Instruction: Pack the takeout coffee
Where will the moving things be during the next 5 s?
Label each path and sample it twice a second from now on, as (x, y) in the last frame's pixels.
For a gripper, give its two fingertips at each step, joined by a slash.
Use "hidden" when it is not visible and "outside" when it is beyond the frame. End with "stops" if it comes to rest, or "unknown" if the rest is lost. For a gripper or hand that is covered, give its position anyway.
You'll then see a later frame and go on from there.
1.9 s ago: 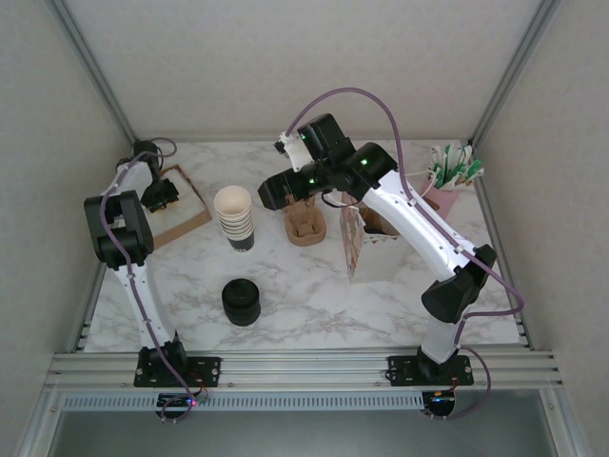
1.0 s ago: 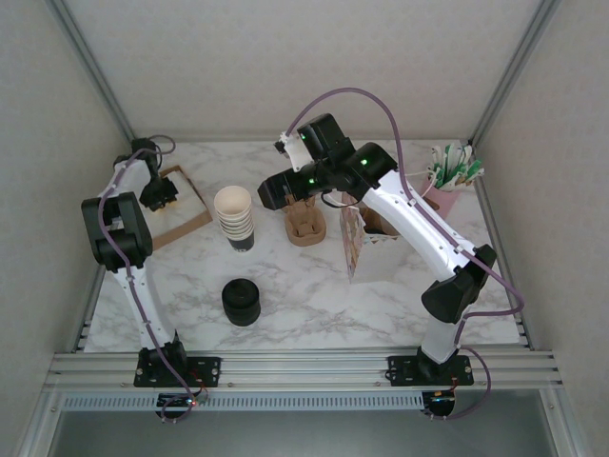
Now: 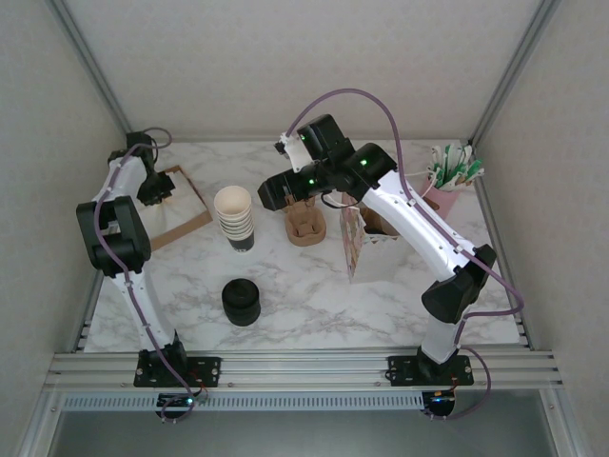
white paper napkin: (166, 200) (165, 197) (164, 193) (159, 174) (194, 109) (300, 105) (350, 117) (361, 141) (373, 165) (378, 181) (376, 190)
robot's left gripper: (160, 200)/(164, 198) (159, 194)/(160, 194) (154, 185)/(154, 185) (150, 163)/(150, 163) (186, 105)/(186, 105) (276, 91)/(276, 91) (375, 128)/(376, 128) (392, 157)/(392, 157) (372, 170)/(372, 170) (373, 168)/(373, 168) (368, 184)/(368, 184)
robot's right gripper: (265, 197)/(296, 184) (264, 198)/(294, 185) (262, 199)/(293, 186) (263, 196)/(294, 182) (285, 183)/(319, 167) (358, 170)/(402, 164) (417, 180)/(466, 186) (424, 185)/(473, 192) (413, 184)/(462, 190) (406, 185)/(454, 189) (404, 185)/(451, 191)

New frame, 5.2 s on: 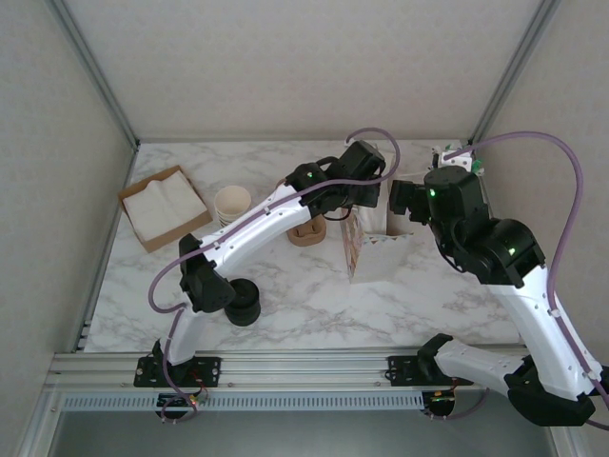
white paper napkin: (375, 193) (376, 196) (376, 196) (375, 201) (374, 207) (372, 208) stops
robot's left gripper: (368, 187)/(369, 187) (366, 187)/(373, 188) (368, 177)/(378, 179) (373, 180)/(373, 180) (372, 189)/(374, 190) (375, 182)/(392, 185) (352, 162)/(388, 170) (301, 185)/(335, 196) (296, 218)/(326, 226) (247, 199)/(281, 199) (176, 204)/(210, 189)
robot's right gripper: (404, 184)/(450, 190) (403, 186)/(448, 192) (402, 186)/(447, 192) (401, 186)/(446, 192) (398, 188)/(442, 193) (397, 189)/(442, 194) (402, 206)/(446, 210) (394, 238)/(431, 242) (384, 264)/(415, 269) (402, 259)/(440, 268) (418, 245)/(459, 257)

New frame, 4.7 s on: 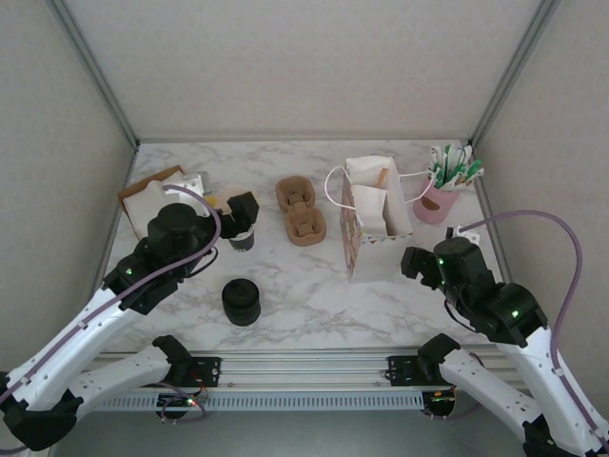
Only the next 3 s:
robot's left gripper: (215, 198)/(249, 192) (157, 211)/(188, 190) (156, 226)/(184, 206) (148, 221)/(178, 206) (156, 217)/(188, 206) (160, 225)/(193, 216) (160, 224)/(192, 215)
robot's right gripper: (413, 253)/(452, 264) (429, 241)/(468, 257) (447, 235)/(478, 258) (438, 236)/(467, 255) (421, 229)/(452, 241) (408, 219)/(440, 226) (404, 221)/(436, 227)

